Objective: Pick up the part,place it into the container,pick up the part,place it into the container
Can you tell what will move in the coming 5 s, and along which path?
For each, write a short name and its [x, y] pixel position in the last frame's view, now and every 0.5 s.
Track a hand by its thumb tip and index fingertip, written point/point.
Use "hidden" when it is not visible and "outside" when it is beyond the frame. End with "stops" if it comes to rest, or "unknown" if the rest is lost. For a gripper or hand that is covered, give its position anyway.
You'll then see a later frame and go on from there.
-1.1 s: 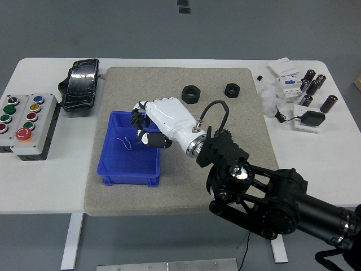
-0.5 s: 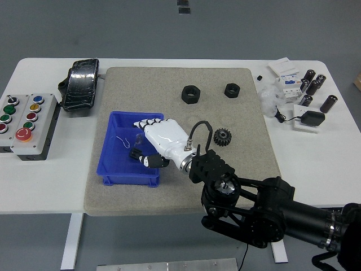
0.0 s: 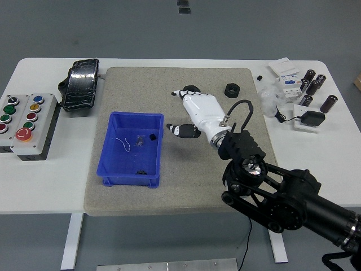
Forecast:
large black gear: hidden [222, 137] [222, 137] [222, 137] [222, 137] [222, 137] [221, 134] [154, 141] [117, 154] [114, 159] [110, 162]
white five-fingered robot hand: [168, 125]/[172, 94] [218, 140]/[223, 121] [217, 141]/[219, 128] [217, 139]/[221, 120] [214, 138]/[224, 114] [218, 145]/[226, 126] [217, 143]/[223, 124] [157, 152]/[151, 129] [125, 166]/[111, 142] [129, 163]/[118, 135] [136, 154]/[133, 120]

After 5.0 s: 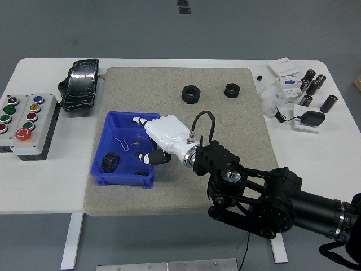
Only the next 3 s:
white five-fingered robot hand: [136, 154]/[133, 120] [135, 139]/[135, 99] [188, 106]/[206, 70] [271, 102]/[296, 85] [298, 99]/[325, 85] [292, 103]/[318, 90] [293, 100]/[322, 84]

